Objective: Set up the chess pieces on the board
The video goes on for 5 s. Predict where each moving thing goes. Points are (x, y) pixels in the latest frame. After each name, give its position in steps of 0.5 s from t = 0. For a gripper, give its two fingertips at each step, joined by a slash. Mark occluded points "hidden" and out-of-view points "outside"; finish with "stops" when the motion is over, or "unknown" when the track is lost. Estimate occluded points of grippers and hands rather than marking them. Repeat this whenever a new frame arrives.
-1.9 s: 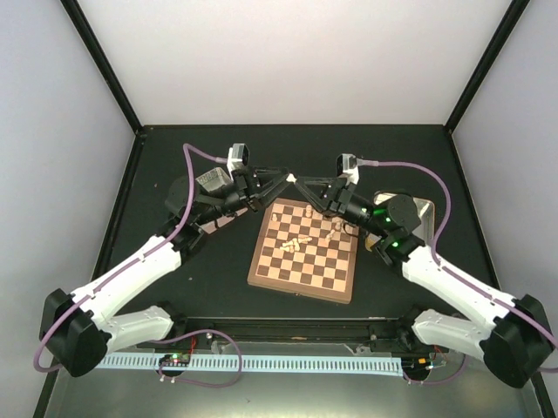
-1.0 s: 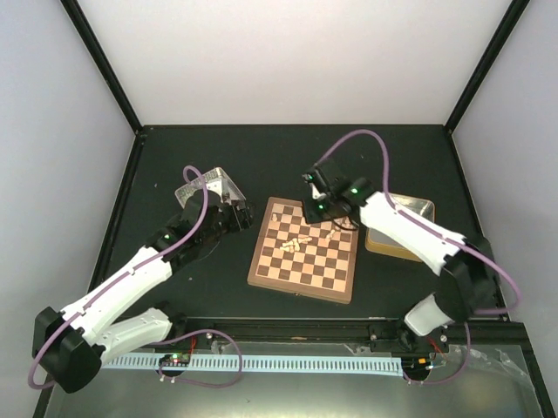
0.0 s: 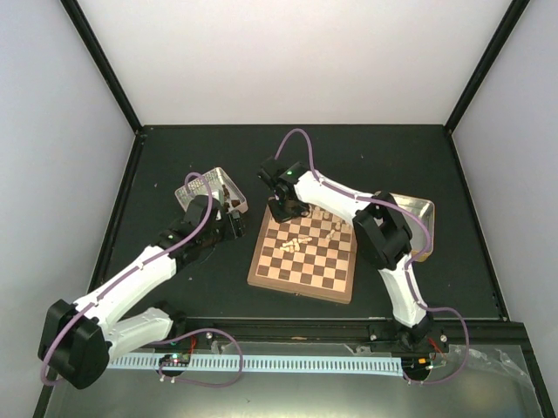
light wooden pawn: (286, 249) (286, 249) (286, 249) (286, 249) (286, 249) hidden hidden (281, 243) (280, 242) (279, 241) (274, 241)
robot's left gripper: (222, 223)/(245, 218) (224, 225)/(247, 220) (225, 225)/(247, 220) (232, 226)/(253, 223) (249, 238)/(265, 238) (245, 240)/(260, 238) (253, 244)/(268, 241) (266, 250)/(279, 244) (273, 246)/(279, 242) (274, 243)/(277, 240) (269, 244)/(271, 243)
robot's right gripper: (287, 217)/(289, 216) (285, 216)/(288, 215) (285, 219)/(292, 216) (287, 213)/(300, 209) (296, 239)/(308, 236) (288, 247)/(295, 244) (290, 247)/(292, 246) (287, 240)/(290, 239) (283, 243)/(285, 242) (282, 243)/(284, 243) (290, 238)/(292, 238)

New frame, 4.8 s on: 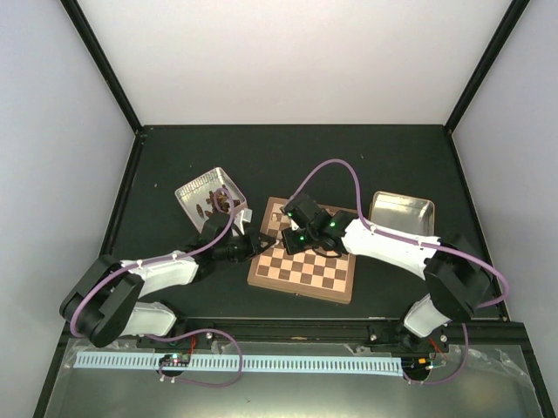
light wooden pawn: (278, 241) (267, 241) (266, 241) (266, 241) (266, 241) (270, 235) (278, 227) (282, 226) stops
robot's left gripper: (273, 242)/(275, 241) (262, 242)/(264, 241) (260, 243)/(263, 242) (260, 243)/(263, 242) (260, 243)/(263, 243) (263, 238)/(265, 238) (275, 225)/(277, 224) (278, 227)/(280, 226) stops
robot's right gripper: (284, 242)/(287, 241) (296, 220)/(298, 219) (297, 221)/(299, 221) (295, 218)/(297, 218) (295, 220)/(300, 219) (292, 212)/(305, 209) (287, 238)/(300, 225) (274, 239)/(282, 224) (277, 235)/(279, 231) stops

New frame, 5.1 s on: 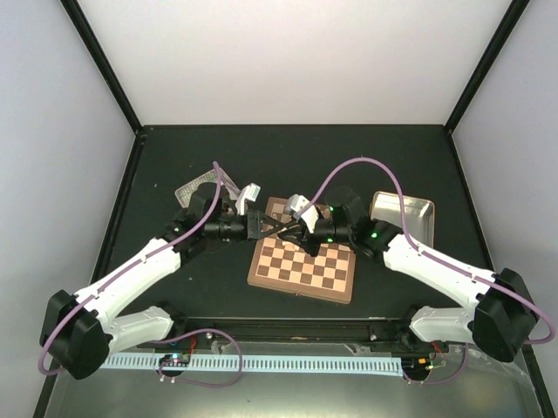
robot's left gripper: (279, 227)/(282, 226) (282, 230)/(284, 229) (283, 225)/(285, 225) (310, 217)/(313, 218) (303, 222)/(306, 222) (308, 219)/(311, 219) (307, 218)/(310, 219) (306, 222)/(309, 223) (306, 221)/(309, 222) (305, 220)/(308, 220) (303, 221)/(313, 222)
robot's right gripper: (278, 235)/(280, 231) (280, 239)/(282, 235) (282, 243)/(292, 227) (337, 226)/(357, 228) (350, 230)/(370, 234) stops

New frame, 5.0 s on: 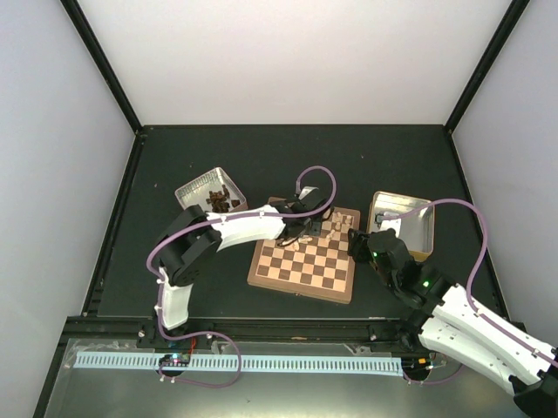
light wooden pawn: (330, 235) (330, 235) hidden hidden hidden hidden hidden hidden hidden hidden (303, 239)
robot's left gripper: (303, 220)/(313, 221) (292, 211)/(306, 212) (244, 235)/(264, 237) (242, 242)/(261, 246) (245, 238)/(265, 240) (246, 233)/(266, 235) (247, 232)/(268, 235) (247, 232)/(268, 234) (254, 234)/(275, 236) (282, 231)/(299, 227) (302, 234)/(308, 230)
robot's right gripper: (349, 231)/(371, 234) (340, 230)/(362, 231) (328, 234)/(345, 234) (320, 236)/(332, 235) (325, 235)/(332, 234) (325, 238)/(330, 237) (324, 234)/(328, 233) (326, 237)/(330, 236) (325, 233)/(328, 232) (311, 240)/(313, 238) (304, 243)/(306, 241)

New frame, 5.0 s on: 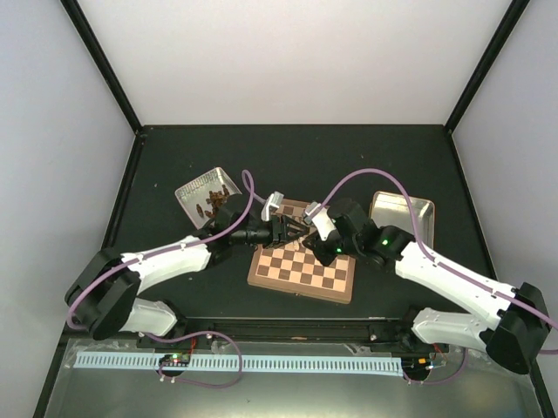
light wooden pawn: (303, 239) (303, 239) (279, 228) (261, 225) (260, 228) (260, 228) (265, 230) (283, 233) (292, 233) (291, 232) (292, 236)
robot's left gripper: (302, 234)/(308, 230) (302, 235)/(303, 235) (272, 220)/(275, 220) (257, 220)/(260, 221) (257, 222)/(259, 222) (257, 222)/(259, 223) (261, 225)/(263, 225) (281, 228)/(282, 227) (292, 226)/(293, 225) (290, 227)/(291, 226) (287, 233)/(294, 232)
robot's right gripper: (304, 243)/(306, 241) (305, 243)/(307, 241) (322, 233)/(325, 232) (317, 224)/(319, 223) (315, 223)/(318, 223) (313, 223)/(320, 222) (310, 216)/(324, 214) (298, 233)/(311, 225) (290, 243)/(298, 232) (288, 236)/(290, 234) (290, 239)/(292, 236)

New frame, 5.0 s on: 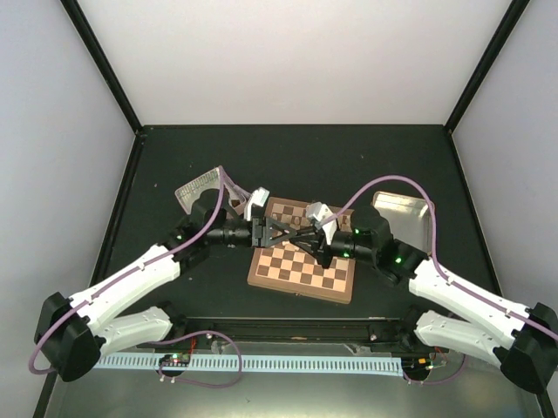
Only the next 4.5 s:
robot's left gripper: (287, 233)/(294, 232) (290, 239)/(292, 240) (288, 236)/(289, 236) (291, 224)/(294, 225) (320, 223)/(323, 225) (327, 228)/(330, 230) (327, 229)/(329, 231) (326, 227)/(329, 229) (324, 225)/(327, 226) (324, 227)/(331, 230)
robot's right gripper: (290, 240)/(292, 236) (291, 247)/(292, 243) (289, 255)/(296, 239) (339, 217)/(360, 215) (392, 213)/(413, 220) stops

